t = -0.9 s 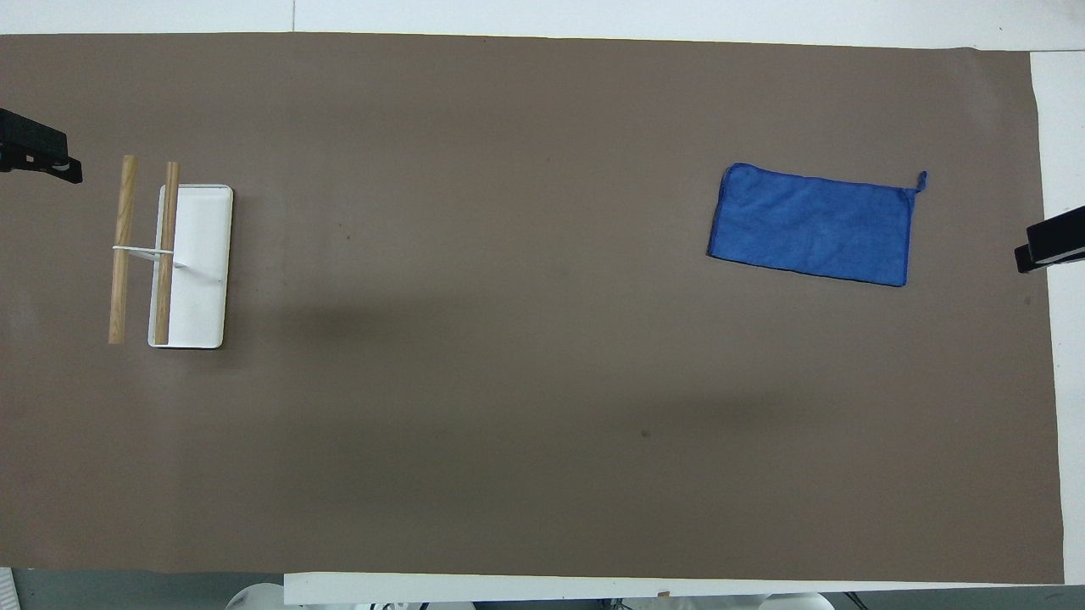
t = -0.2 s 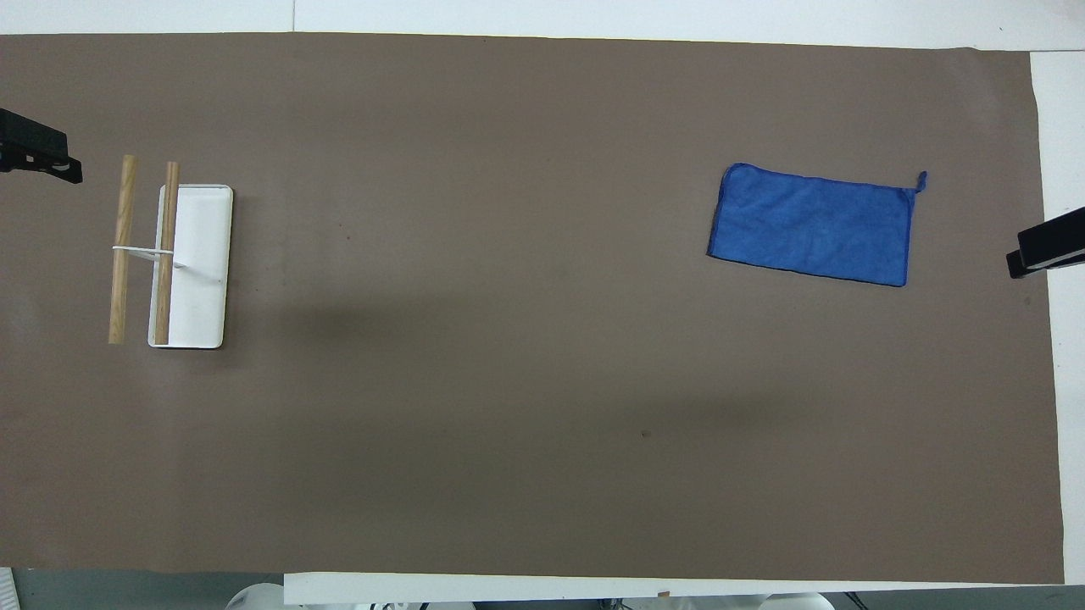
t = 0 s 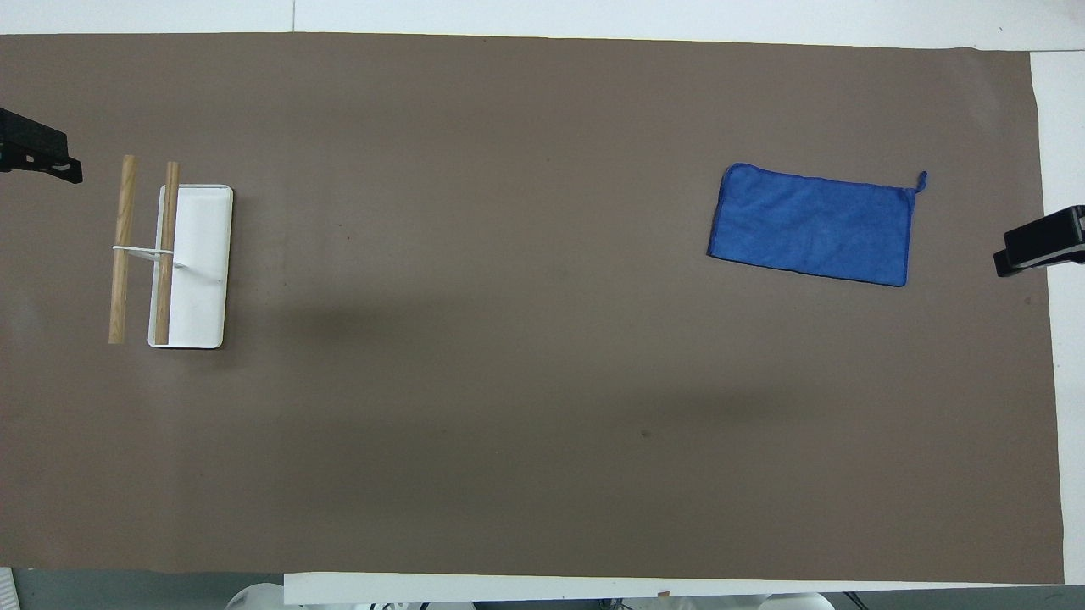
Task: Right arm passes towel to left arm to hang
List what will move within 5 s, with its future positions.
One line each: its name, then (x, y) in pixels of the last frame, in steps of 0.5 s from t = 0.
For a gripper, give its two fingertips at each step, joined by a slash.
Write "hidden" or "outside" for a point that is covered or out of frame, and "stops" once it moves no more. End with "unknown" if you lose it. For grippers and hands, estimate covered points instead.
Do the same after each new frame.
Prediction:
blue towel: (814, 225) (814, 225) (814, 225) (814, 225) (814, 226) (812, 228) (784, 235) (700, 247) (624, 268) (573, 282) (538, 269)
robot's left gripper: (63, 169)/outside (64, 170)/outside (48, 221)/outside (17, 225)/outside (18, 225)/outside (18, 225)/outside (18, 225)/outside (22, 227)/outside (92, 245)/outside (264, 219)/(207, 284) (390, 233)/(368, 313)
robot's right gripper: outside/(1005, 267) (926, 223)/(849, 229) (860, 247)/(797, 248) (857, 255)/(807, 257) (847, 251)/(800, 253) (829, 253)/(815, 253) (820, 245)/(817, 245) (754, 226)/(752, 225) (634, 261)/(632, 259) (600, 252)/(598, 249) (561, 242)/(560, 239)

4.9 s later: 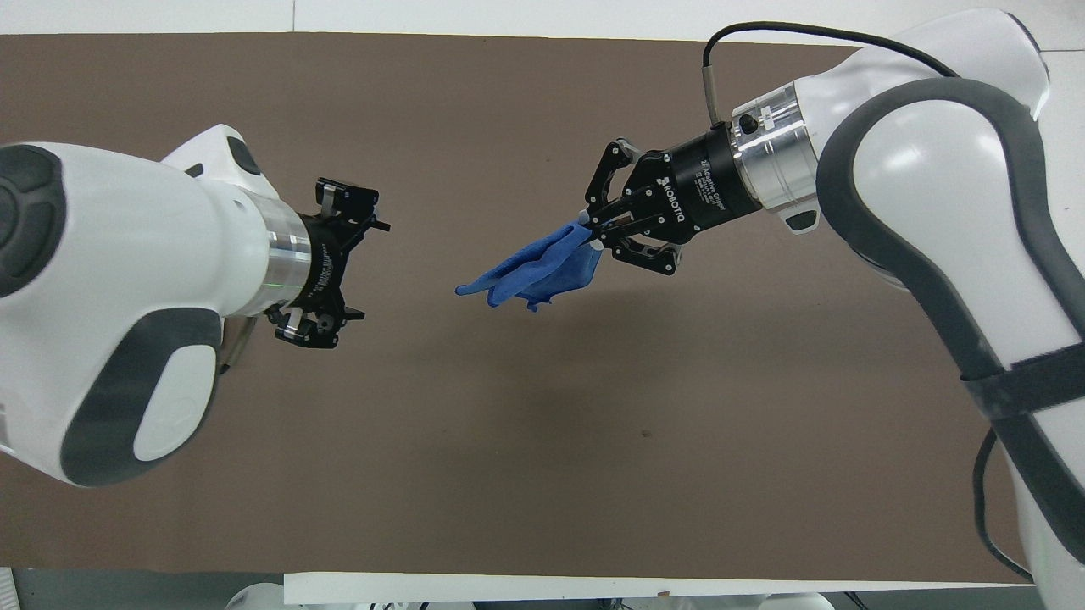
blue towel: (539, 269) (531, 266) (531, 266) (531, 266) (516, 263) (388, 248) (294, 252) (196, 255) (154, 242) (137, 238) (153, 235)
robot's left gripper: (379, 228)/(356, 308) (423, 240)/(410, 315) (446, 253)/(437, 312) (465, 270)/(460, 304) (456, 264)/(455, 266) (401, 210)/(400, 212) (219, 207)/(218, 209) (32, 182)/(31, 183) outside outside outside
robot's right gripper: (564, 242)/(563, 239) (555, 239)/(553, 236) (555, 239)/(553, 235) (555, 239)/(553, 235) (555, 239)/(553, 235) (616, 251)/(585, 206) (867, 219)/(788, 200) outside/(1033, 232) outside/(1004, 251) outside/(1035, 268) outside/(1040, 277)

